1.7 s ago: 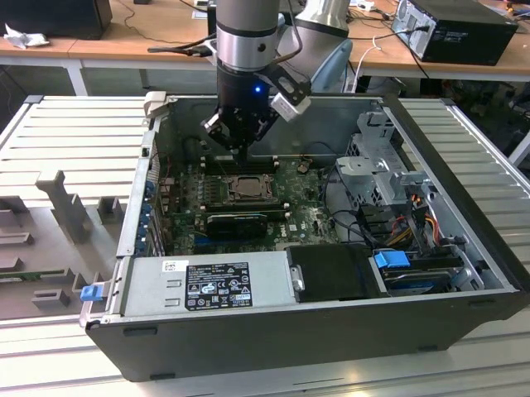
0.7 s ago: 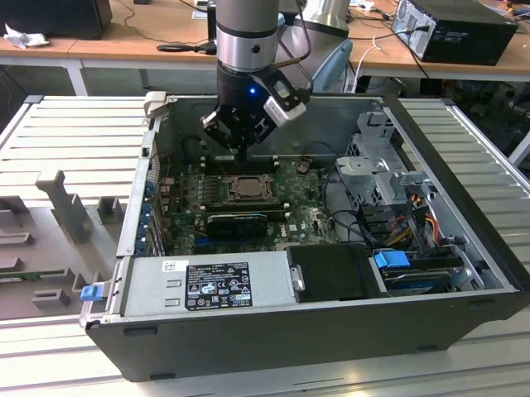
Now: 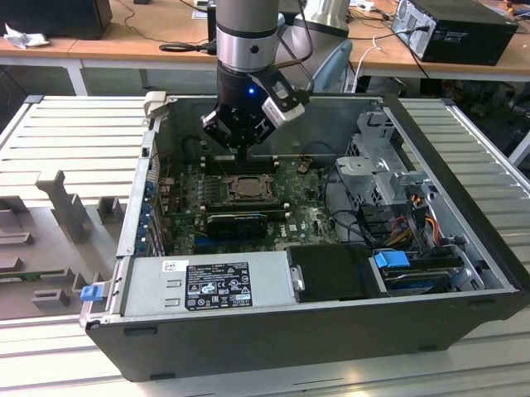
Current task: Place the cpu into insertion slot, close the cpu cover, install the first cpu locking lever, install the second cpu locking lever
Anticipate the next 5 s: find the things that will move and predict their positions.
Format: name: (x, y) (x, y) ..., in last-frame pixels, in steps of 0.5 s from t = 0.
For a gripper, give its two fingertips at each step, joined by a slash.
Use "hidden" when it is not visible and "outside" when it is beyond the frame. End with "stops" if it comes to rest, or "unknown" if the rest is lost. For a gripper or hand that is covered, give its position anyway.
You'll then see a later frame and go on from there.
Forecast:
gripper: (240, 165)/(240, 165) (240, 165)/(240, 165) (240, 165)/(240, 165) (240, 165)/(240, 165) (241, 165)/(240, 165) (237, 165)/(237, 165) (226, 165)/(225, 166) (214, 166)/(213, 166) (207, 166)/(207, 166) (206, 164)/(206, 164) (206, 162)/(206, 162)

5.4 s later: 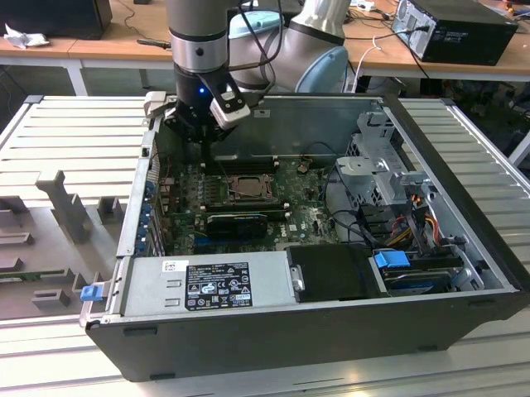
gripper: (206, 159)/(206, 159) (207, 159)/(207, 159) (210, 159)/(209, 159) (211, 159)/(211, 159) (213, 159)/(212, 159) (214, 159)/(213, 159) (214, 159)/(214, 159) (215, 159)/(215, 159) (216, 159)/(215, 159) (218, 159)/(218, 159) (220, 159)/(220, 159)

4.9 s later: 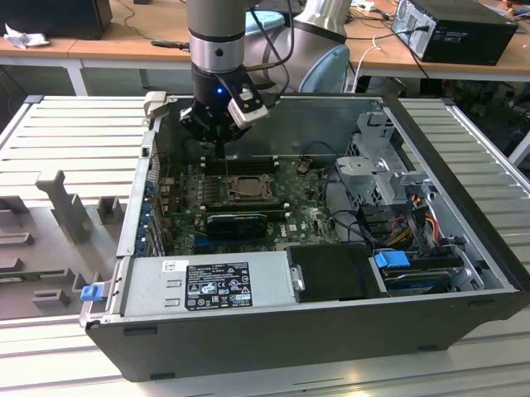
metal cpu locking lever: (227, 166) (233, 167) (239, 167) (245, 168) stops
gripper: (220, 159)/(220, 159) (224, 159)/(224, 159) (231, 160)/(230, 160) (236, 160)/(236, 160) (238, 159)/(238, 159) (238, 157)/(238, 157) (239, 159)/(238, 159) (243, 163)/(242, 163) stops

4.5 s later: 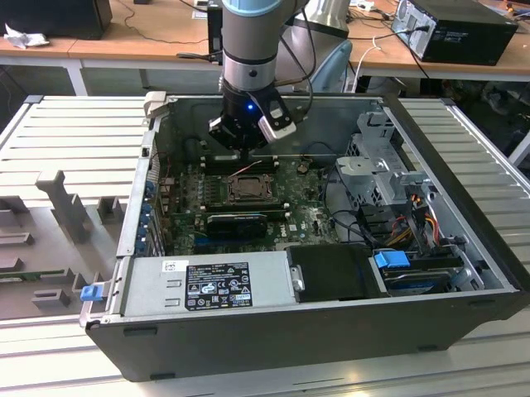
gripper: (243, 164)/(243, 164) (244, 164)/(244, 164) (245, 164)/(245, 164) (246, 164)/(246, 164) (248, 165)/(248, 165) (251, 165)/(250, 165) (253, 165)/(253, 165) (254, 166)/(253, 166) (255, 168)/(254, 168) stops

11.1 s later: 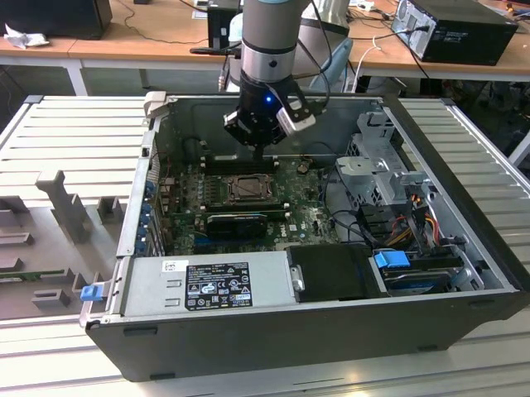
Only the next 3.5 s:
gripper: (257, 161)/(257, 161) (258, 164)/(258, 164) (259, 171)/(259, 171) (260, 177)/(259, 177) (259, 181)/(259, 181) (259, 189)/(259, 189) (258, 192)/(257, 192) (253, 193)/(253, 193)

